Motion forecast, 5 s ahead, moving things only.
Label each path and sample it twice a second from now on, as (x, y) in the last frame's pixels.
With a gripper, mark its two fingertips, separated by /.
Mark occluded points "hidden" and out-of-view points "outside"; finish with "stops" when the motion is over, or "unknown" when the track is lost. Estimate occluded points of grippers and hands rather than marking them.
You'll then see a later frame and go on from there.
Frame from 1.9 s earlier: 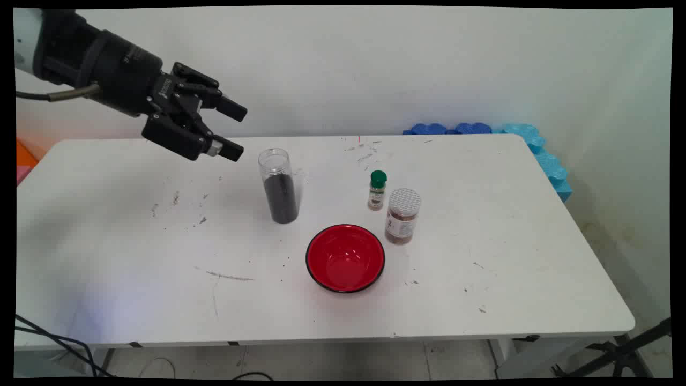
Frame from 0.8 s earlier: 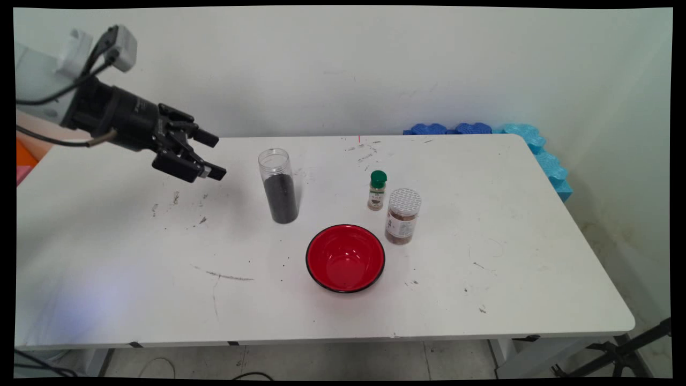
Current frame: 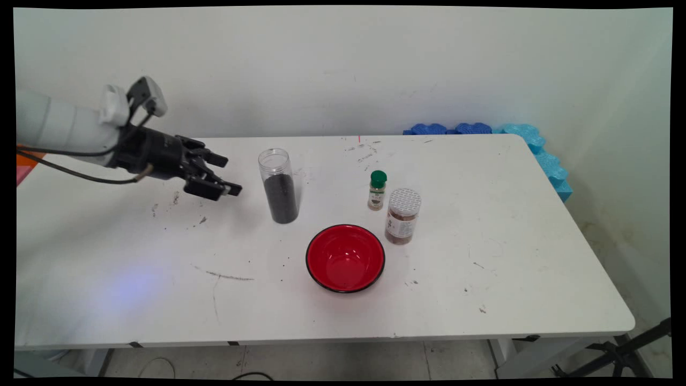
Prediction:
clear jar of black grains: (280, 187) (280, 187) (280, 187) (281, 186) (277, 183) (253, 181) (237, 184) (235, 192) (233, 200) (261, 218) (298, 244)
black two-finger gripper: (241, 191)/(226, 163) (263, 189)/(246, 164) (280, 188)/(263, 163) (288, 185)/(277, 167) (285, 183)/(275, 166) (260, 182)/(252, 163) (243, 187)/(238, 164) (239, 195)/(237, 167) (235, 204)/(236, 170) (263, 224)/(265, 187) (301, 250)/(304, 213)

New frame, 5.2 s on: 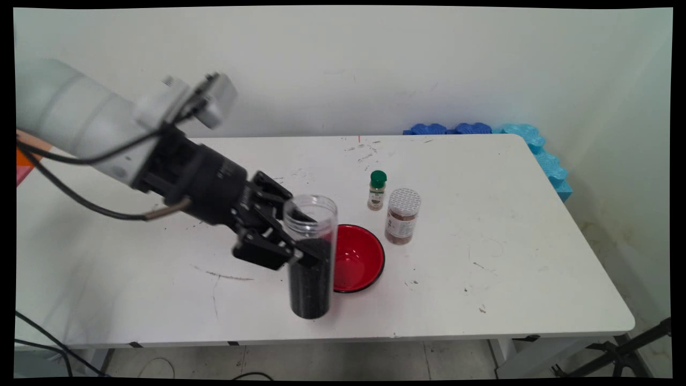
clear jar of black grains: (311, 255) (332, 277) (339, 280) (344, 281) (349, 283) (351, 285) (352, 286) (353, 286) (356, 283) (362, 277) (368, 271)
black two-finger gripper: (316, 262)/(318, 225) (341, 281)/(345, 249) (349, 277)/(350, 253) (356, 272)/(355, 255) (361, 267)/(356, 258) (361, 262)/(349, 264) (361, 258)/(342, 269) (359, 254)/(336, 269) (361, 247)/(334, 267) (364, 239)/(337, 265) (368, 233)/(342, 264)

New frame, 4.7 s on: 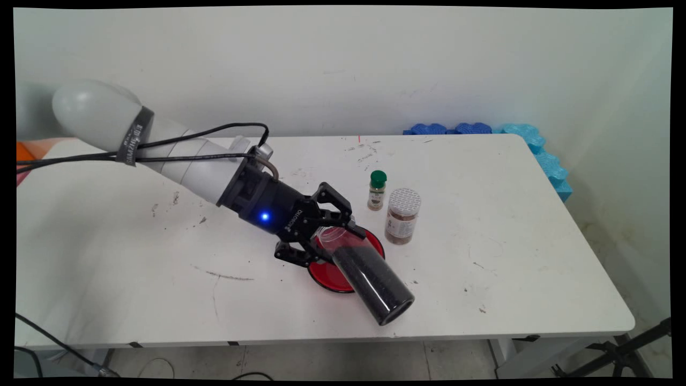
clear jar of black grains: (364, 274) (371, 268) (380, 262) (388, 254) (394, 243) (397, 237) (398, 233) (395, 239) (392, 244) (388, 250) (381, 247)
black two-finger gripper: (366, 236)/(339, 265) (371, 231)/(346, 263) (375, 226)/(353, 259) (380, 220)/(360, 256) (384, 211)/(367, 249) (385, 207)/(370, 246) (386, 204)/(370, 244) (385, 207)/(368, 245) (384, 210)/(365, 246) (384, 214)/(362, 247) (381, 213)/(357, 235)

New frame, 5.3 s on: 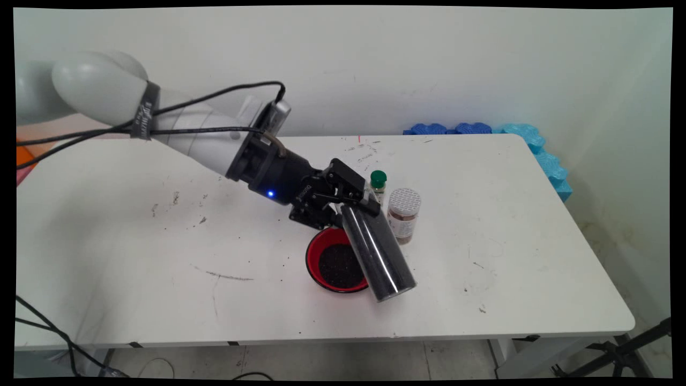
clear jar of black grains: (377, 243) (365, 219) (351, 192) (336, 161) (327, 119) (324, 110) (322, 110) (317, 133) (313, 157) (312, 176) (313, 183)
black two-finger gripper: (378, 211)/(355, 226) (371, 192)/(354, 201) (359, 170)/(350, 171) (346, 149)/(344, 136) (336, 115)/(332, 92) (332, 109)/(328, 86) (329, 111)/(324, 88) (325, 135)/(318, 114) (320, 160)/(314, 141) (319, 180)/(312, 160) (320, 185)/(313, 167)

